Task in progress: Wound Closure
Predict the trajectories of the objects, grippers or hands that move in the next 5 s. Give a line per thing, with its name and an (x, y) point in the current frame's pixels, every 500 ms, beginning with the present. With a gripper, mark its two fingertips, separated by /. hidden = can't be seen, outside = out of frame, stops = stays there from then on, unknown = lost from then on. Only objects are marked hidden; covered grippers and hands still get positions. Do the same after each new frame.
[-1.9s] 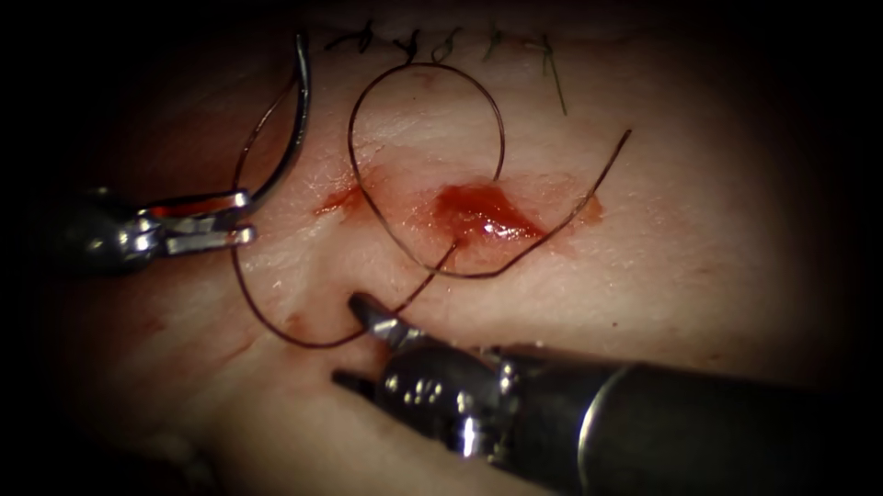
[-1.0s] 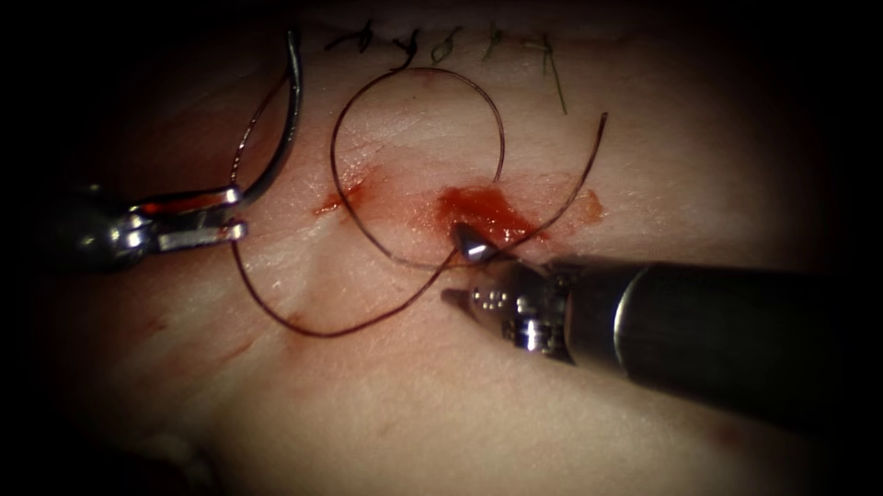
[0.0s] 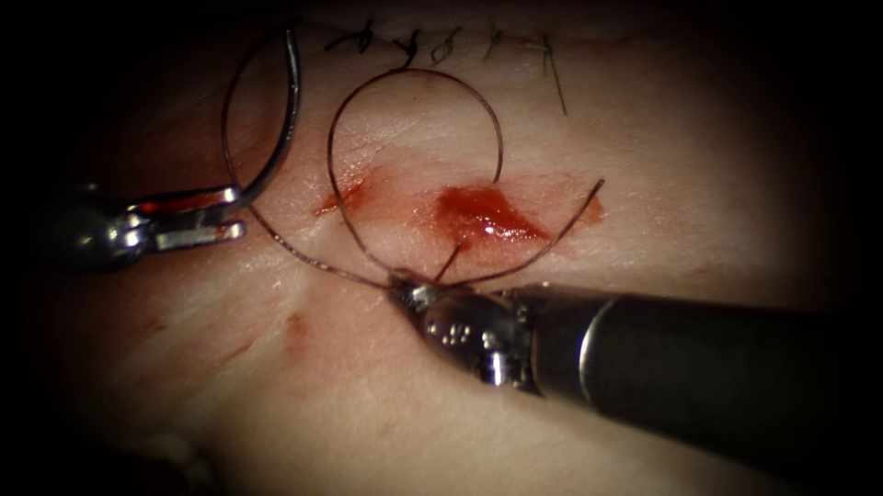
curved suture needle: (284, 120) (281, 118) (281, 118) (281, 116) (279, 114) (244, 102) (246, 105) (250, 116) (258, 139) (266, 145) (279, 141)
dark suture thread: (386, 182) (390, 230) (356, 233) (381, 256) (395, 219) (395, 193) (391, 194) (384, 207) (370, 238) (370, 249) (444, 209)
left gripper: (237, 194)/(244, 229) (235, 194)/(240, 229) (233, 194)/(240, 228) (232, 192)/(239, 227) (229, 187)/(236, 223) (196, 171)/(203, 208) (198, 174)/(205, 211) (202, 187)/(209, 223) (210, 213)/(217, 249) (221, 219)/(227, 254) (252, 200)/(258, 237)
right gripper: (393, 273)/(389, 288) (357, 369)/(352, 389) (296, 441)/(289, 470) (331, 408)/(317, 490) (491, 324)/(480, 401) (497, 293)/(487, 366) (446, 283)/(440, 335) (412, 304)/(407, 342) (403, 370)/(397, 409) (442, 376)/(432, 440) (501, 364)/(486, 446)

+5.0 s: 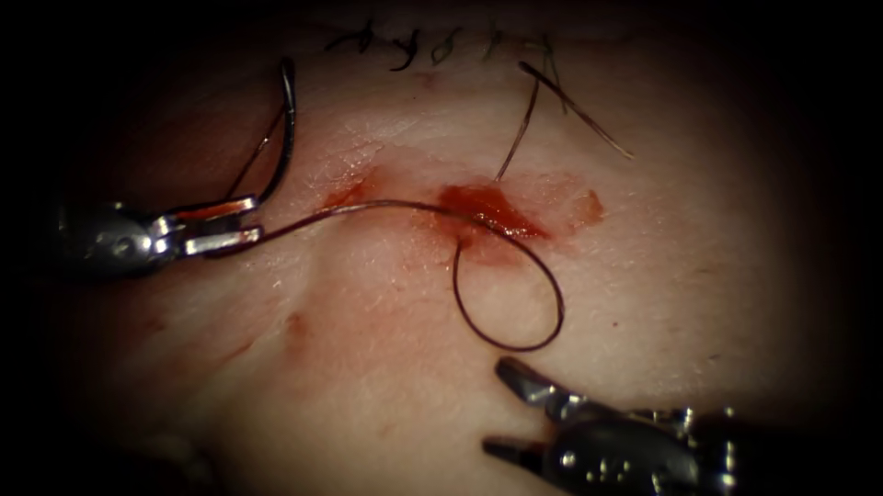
curved suture needle: (283, 138) (224, 183) (217, 209) (254, 220) (230, 220) (189, 173) (186, 155) (184, 142) (183, 141) (183, 141) (157, 142)
dark suture thread: (447, 209) (407, 198) (392, 197) (398, 203) (368, 196) (356, 170) (352, 160) (350, 153) (352, 152) (354, 157) (346, 165)
left gripper: (255, 203)/(261, 234) (202, 170)/(217, 275) (217, 168)/(233, 300) (293, 193)/(300, 313) (244, 189)/(253, 302) (142, 164)/(164, 249) (171, 204)/(188, 284) (209, 215)/(222, 290) (184, 189)/(207, 265) (198, 196)/(206, 228) (136, 203)/(143, 224)
right gripper: (499, 364)/(484, 445) (527, 371)/(511, 453) (518, 384)/(502, 466) (477, 400)/(462, 483) (349, 356)/(338, 458) (369, 362)/(356, 457) (383, 370)/(370, 462) (394, 376)/(382, 466) (400, 381)/(387, 470) (400, 387)/(388, 475) (520, 371)/(497, 468)

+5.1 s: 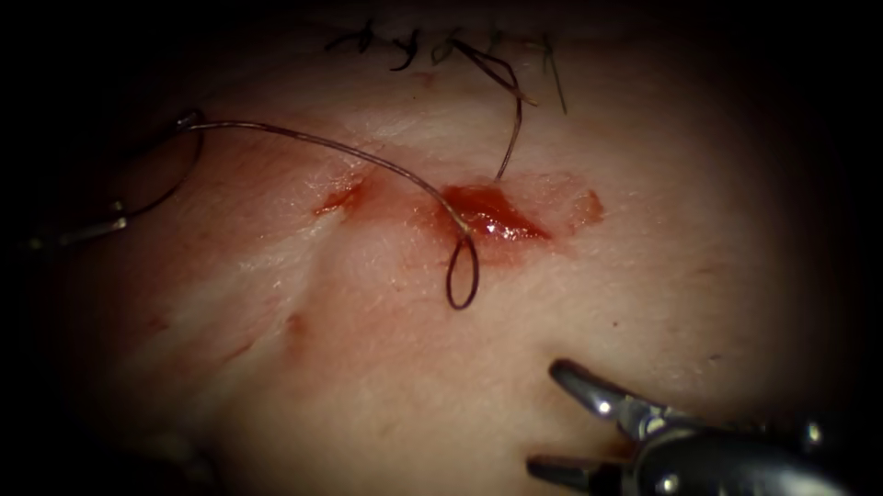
curved suture needle: (149, 142) (160, 122) (191, 110) (237, 94) (244, 134) (207, 189) (183, 200) (177, 193) (163, 145) stops
dark suture thread: (344, 167) (347, 165) (375, 163) (435, 178) (438, 179) (408, 195) (402, 228) (411, 256) (394, 210) (371, 157) (365, 148)
left gripper: (119, 205)/(126, 223) (131, 186)/(136, 204) (186, 171)/(190, 189) (309, 175)/(313, 191) (351, 223)/(353, 238) (313, 286)/(315, 301) (277, 312)/(280, 329) (248, 315)/(251, 336) (211, 225)/(227, 293) (182, 157)/(221, 298) (189, 105)/(229, 240)
right gripper: (555, 366)/(528, 466) (559, 219)/(543, 279) (494, 171)/(489, 195) (451, 211)/(448, 232) (433, 198)/(430, 221) (438, 168)/(434, 191) (436, 150)/(424, 189) (424, 139)/(402, 206) (448, 140)/(423, 212) (478, 140)/(452, 213) (478, 143)/(450, 217)

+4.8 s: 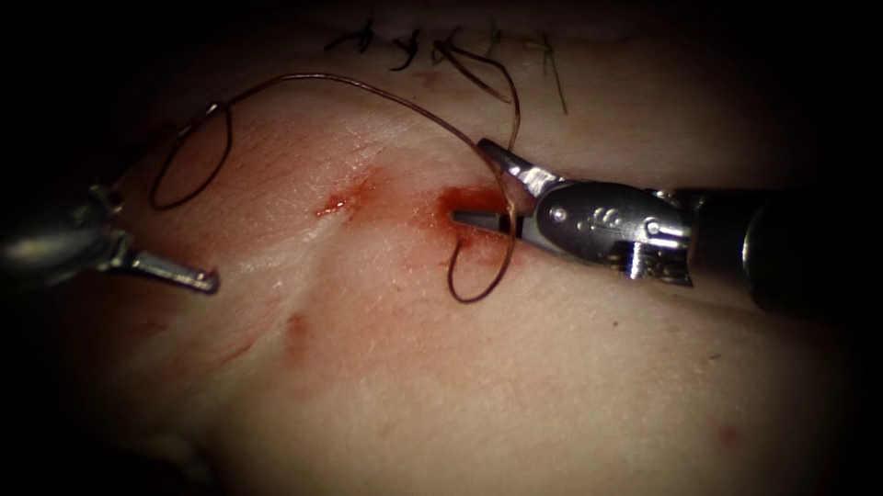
curved suture needle: (166, 139) (166, 139) (166, 139) (168, 157) (159, 157) (150, 156) (142, 160) (143, 184) (204, 155) (275, 125) (312, 101)
dark suture thread: (366, 149) (364, 146) (362, 143) (382, 160) (373, 178) (363, 195) (359, 209) (375, 205) (384, 183) (399, 164) (426, 163)
left gripper: (171, 130)/(217, 282) (217, 68)/(248, 176) (239, 56)/(265, 127) (247, 101)/(254, 132) (269, 171)/(274, 197) (290, 241)/(293, 262) (299, 288)/(300, 305) (256, 241)/(257, 261) (283, 150)/(286, 171) (362, 77)/(365, 97) (415, 89)/(417, 107)
right gripper: (480, 142)/(453, 216) (476, 145)/(447, 218) (472, 147)/(444, 219) (470, 147)/(443, 220) (458, 142)/(432, 216) (446, 138)/(420, 213) (433, 138)/(408, 213) (416, 158)/(393, 230) (403, 172)/(381, 243) (386, 181)/(362, 254) (377, 182)/(351, 258)

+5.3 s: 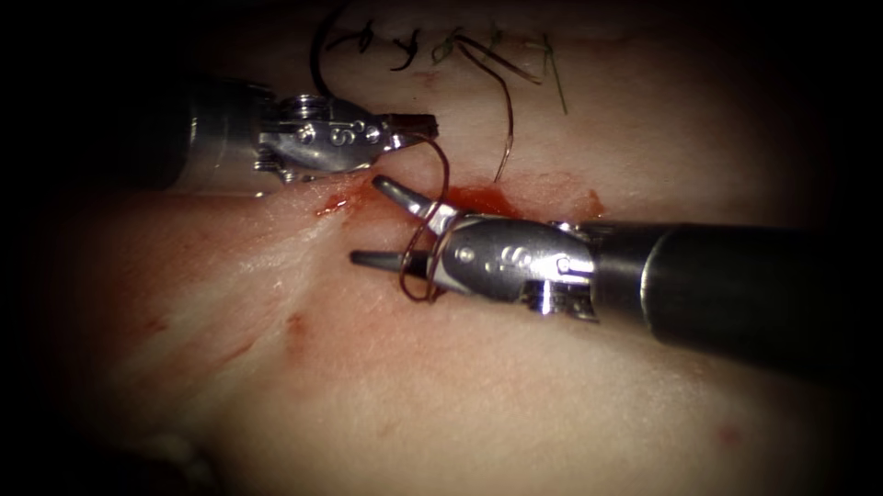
curved suture needle: (330, 80) (327, 83) (316, 73) (274, 69) (232, 65) (261, 82) (277, 87) (278, 87) (280, 86) (281, 86) (315, 69)
dark suture thread: (444, 167) (453, 167) (458, 164) (446, 157) (435, 150) (460, 150) (473, 143) (476, 142) (480, 144) (485, 146) (494, 131)
left gripper: (436, 117)/(437, 134) (455, 141)/(457, 157) (435, 163)/(439, 179) (433, 180)/(437, 196) (432, 197)/(436, 212) (440, 186)/(445, 202) (449, 177)/(453, 193) (450, 173)/(454, 190) (450, 172)/(454, 189) (450, 171)/(454, 188) (453, 133)/(457, 150)
right gripper: (375, 179)/(350, 256) (384, 188)/(366, 268) (413, 158)/(388, 234) (438, 138)/(405, 211) (464, 118)/(422, 189) (492, 96)/(434, 157) (517, 77)/(450, 132) (533, 78)/(465, 122) (548, 81)/(481, 114) (563, 85)/(498, 106) (559, 67)/(495, 85)

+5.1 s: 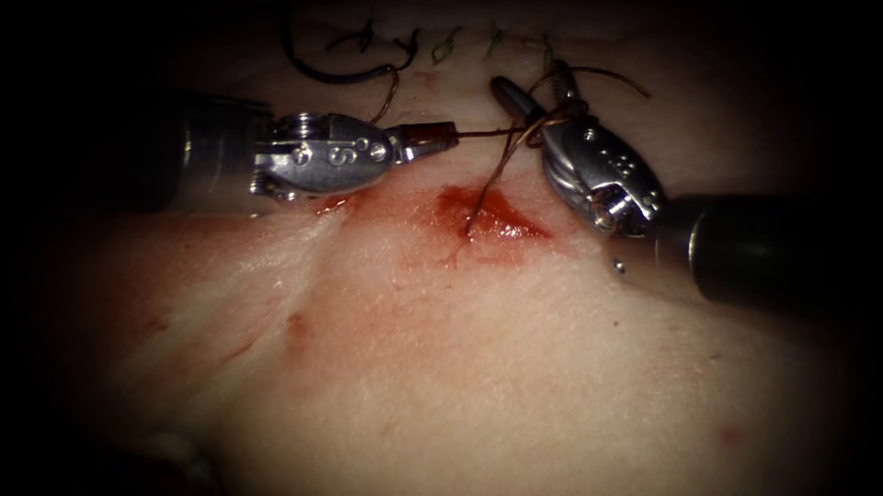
curved suture needle: (323, 65) (346, 59) (349, 57) (349, 56) (348, 56) (350, 56) (367, 58) (375, 63) (393, 52) (415, 21) (419, 8)
dark suture thread: (497, 127) (499, 125) (499, 123) (490, 128) (480, 140) (481, 151) (484, 163) (449, 144) (431, 139) (433, 153) (429, 160)
left gripper: (454, 124)/(458, 141) (454, 118)/(458, 135) (456, 126)/(459, 143) (453, 130)/(456, 147) (450, 130)/(454, 147) (448, 121)/(452, 138) (447, 83)/(451, 101) outside outside outside outside
right gripper: (557, 62)/(494, 80) (550, 62)/(488, 83) (559, 54)/(497, 74) (541, 53)/(509, 67) (522, 80)/(509, 90) (505, 102)/(491, 112) (481, 118)/(466, 127) (462, 154)/(446, 163) (442, 199)/(427, 208) (424, 240)/(411, 248) (415, 248)/(402, 256)

